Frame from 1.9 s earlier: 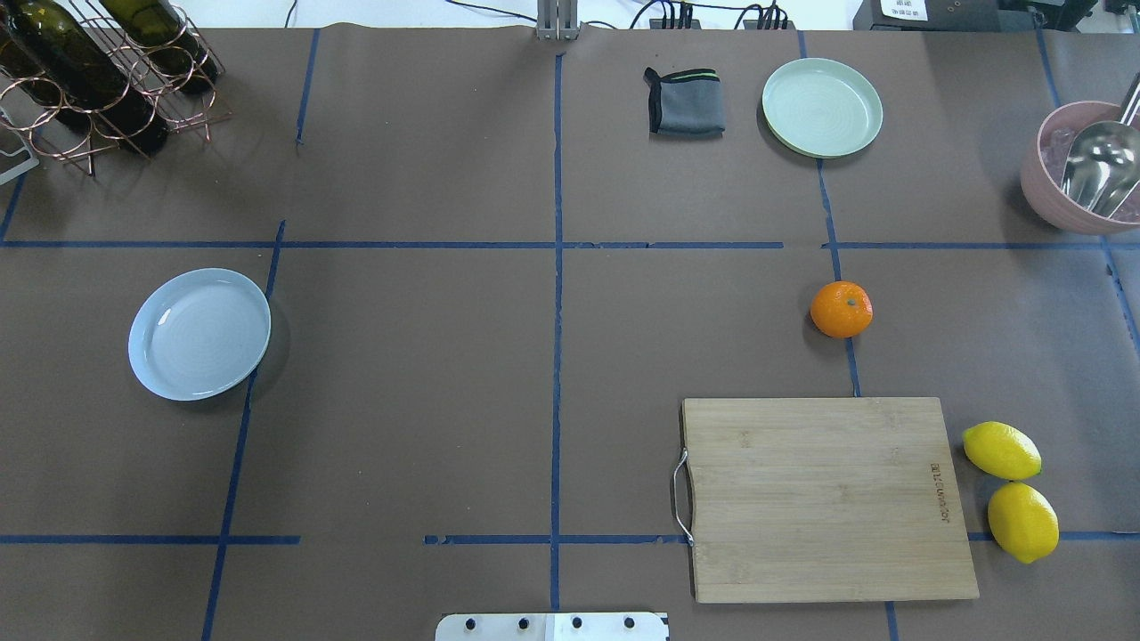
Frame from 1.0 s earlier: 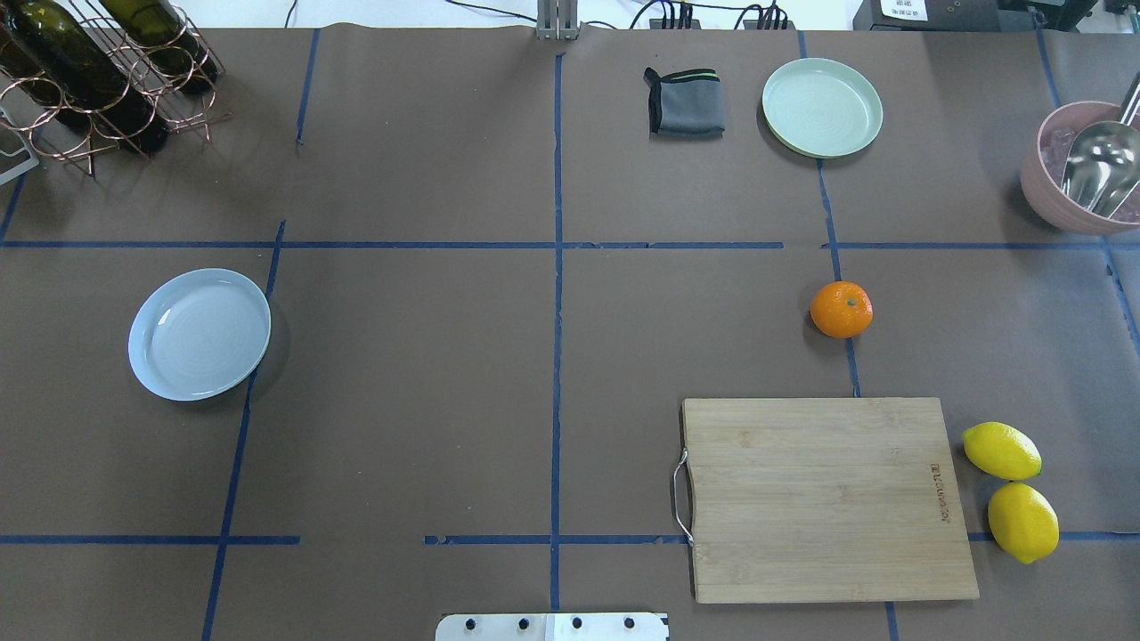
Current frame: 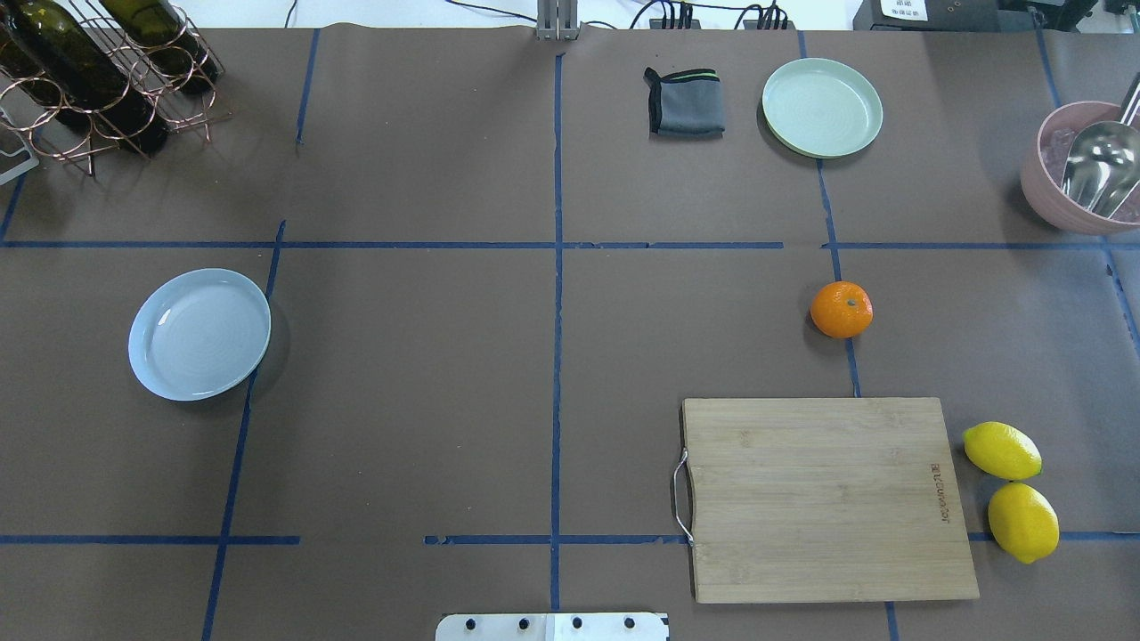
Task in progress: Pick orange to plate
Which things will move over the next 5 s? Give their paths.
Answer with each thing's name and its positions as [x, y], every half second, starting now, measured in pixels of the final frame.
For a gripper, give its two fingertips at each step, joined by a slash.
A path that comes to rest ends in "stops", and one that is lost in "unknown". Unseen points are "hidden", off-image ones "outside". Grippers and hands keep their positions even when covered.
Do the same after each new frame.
light blue plate: [199, 333] [199, 333] [199, 333] [199, 333] [217, 316] [304, 267] [377, 230] [485, 249] [559, 310] stops
robot's left gripper: outside [5, 272]/[47, 279] [84, 323]/[124, 322] [127, 320]/[158, 317] [154, 314]/[157, 313] [211, 281]/[212, 280] [352, 226]/[354, 226] [471, 272]/[473, 272] [494, 310]/[496, 310] [473, 309]/[511, 307] [331, 221]/[398, 238]

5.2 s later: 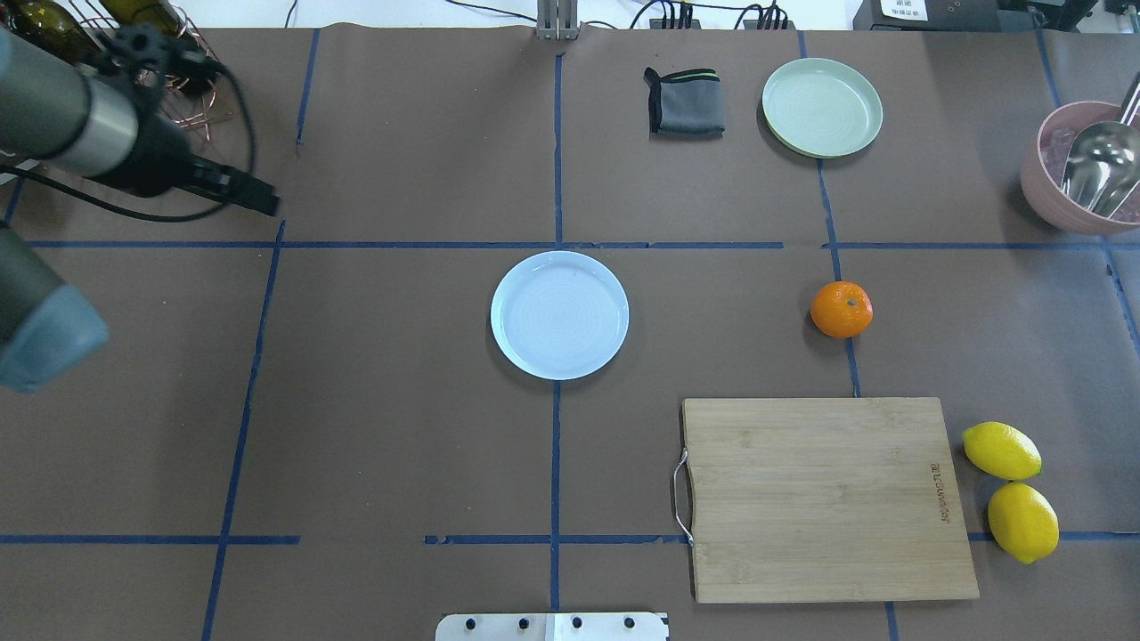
orange: [841, 310] [841, 310] [841, 310] [841, 310] [841, 310] [841, 310] [841, 310] [822, 303] [778, 289] [710, 276] [603, 284]
robot's left gripper: [224, 193]/[291, 212] outside outside outside stops
robot's right gripper: outside outside [1069, 187]/[1129, 172] [898, 251]/[959, 232] [835, 290]/[897, 273] [822, 307]/[884, 290] [816, 319]/[877, 301] [810, 329]/[870, 310] [793, 320]/[844, 303] [683, 284]/[737, 276] [554, 286]/[609, 284]

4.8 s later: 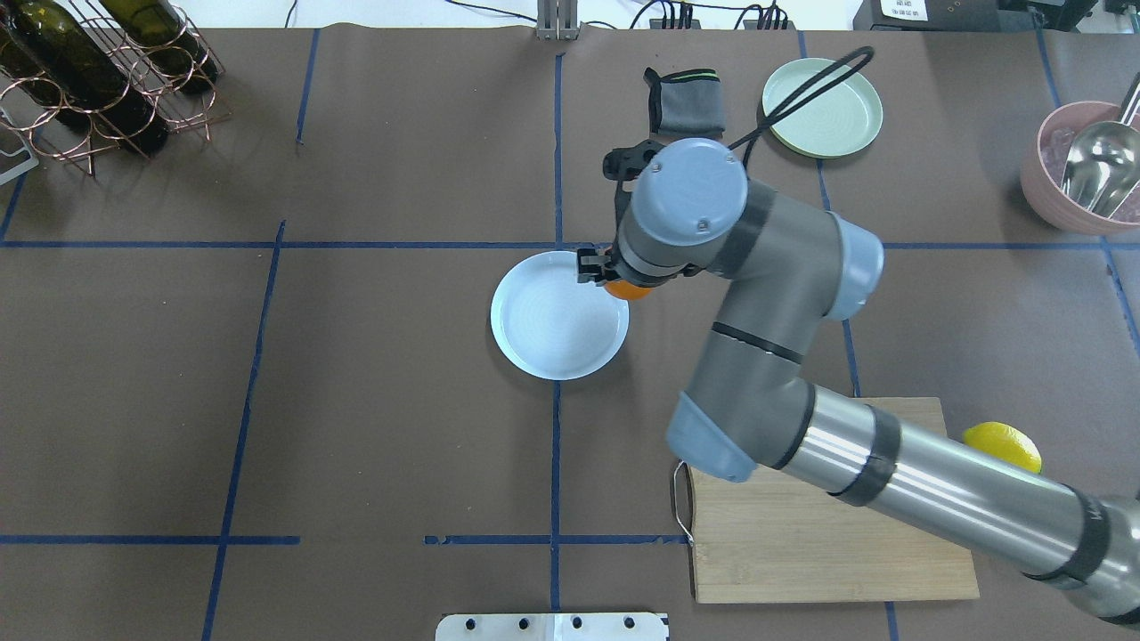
orange: [629, 272] [569, 298] stops
robot's right gripper: [601, 279]/[656, 275] [537, 305]/[590, 304] [542, 313]/[595, 312] [533, 281]/[599, 281] [657, 169]/[729, 162] [966, 125]/[1030, 93] outside outside outside stops

